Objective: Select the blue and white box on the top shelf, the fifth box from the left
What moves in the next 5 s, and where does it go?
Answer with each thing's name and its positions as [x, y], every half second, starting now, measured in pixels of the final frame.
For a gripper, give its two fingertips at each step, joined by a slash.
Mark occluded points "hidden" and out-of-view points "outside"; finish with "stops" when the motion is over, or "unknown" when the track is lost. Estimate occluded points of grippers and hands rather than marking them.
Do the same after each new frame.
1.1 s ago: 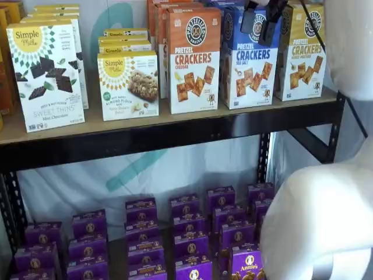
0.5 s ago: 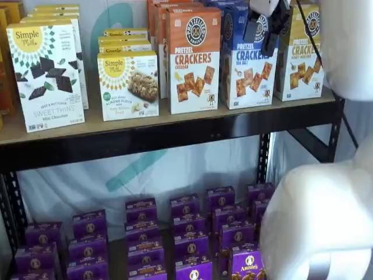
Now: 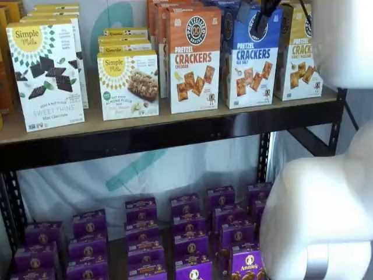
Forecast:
black robot gripper: [241, 22]/[258, 35] [236, 17]/[251, 30] [230, 12]/[245, 25] [227, 10]/[240, 22] [231, 16]/[244, 28] [237, 21]/[248, 34] [240, 26]/[248, 37] [242, 28]/[249, 35] stops

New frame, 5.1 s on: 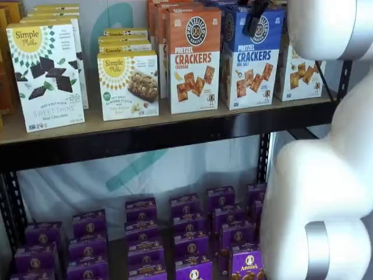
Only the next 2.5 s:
blue and white pretzel crackers box: [252, 57] [252, 57] [253, 57] [259, 61] [265, 70] [269, 81]
black robot gripper: [242, 29]/[249, 36] [242, 27]/[249, 34] [243, 26]/[250, 33] [248, 29]/[256, 36] [258, 39]/[266, 46] [262, 48]/[271, 56]

